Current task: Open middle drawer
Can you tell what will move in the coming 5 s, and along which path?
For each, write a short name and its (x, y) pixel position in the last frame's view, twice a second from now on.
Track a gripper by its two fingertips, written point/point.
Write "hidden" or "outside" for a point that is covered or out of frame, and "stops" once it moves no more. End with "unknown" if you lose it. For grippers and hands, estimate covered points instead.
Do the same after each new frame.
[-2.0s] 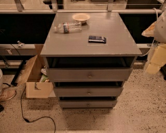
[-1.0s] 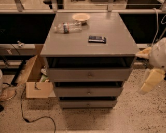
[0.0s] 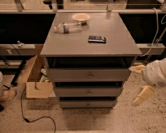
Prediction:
robot gripper: (129, 69)/(133, 105) (120, 79)/(122, 114) (112, 83)/(113, 115) (112, 84)/(113, 115) (110, 86)/(114, 115) (106, 88)/(111, 116) (102, 90)/(106, 116) (102, 89)/(106, 116) (102, 87)/(106, 112) (104, 84)/(106, 107) (105, 83)/(107, 104)

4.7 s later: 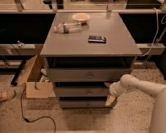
grey drawer with metal knob: (88, 90) (88, 90) (88, 91) (88, 92) (88, 94) (88, 94) (88, 94) (88, 94) (88, 95) (88, 97) (88, 98)
robot gripper: (104, 83)/(107, 105) (105, 82)/(107, 103) (106, 84)/(107, 101) (107, 88)/(108, 98) (108, 91)/(108, 96) (108, 84)/(110, 107) (108, 85)/(111, 108) (108, 88)/(111, 110) (109, 92)/(111, 106) (110, 97)/(111, 104) (111, 99)/(112, 107)

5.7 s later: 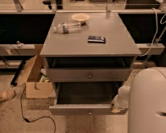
robot gripper: (112, 103)/(112, 111) (112, 103)/(112, 111) (112, 103)/(112, 111) (112, 102)/(113, 114) (113, 100)/(116, 124) (114, 103)/(116, 120) (114, 105)/(116, 118) (115, 106)/(116, 117) (116, 107)/(116, 116) (116, 107)/(117, 116) (119, 107)/(120, 122)

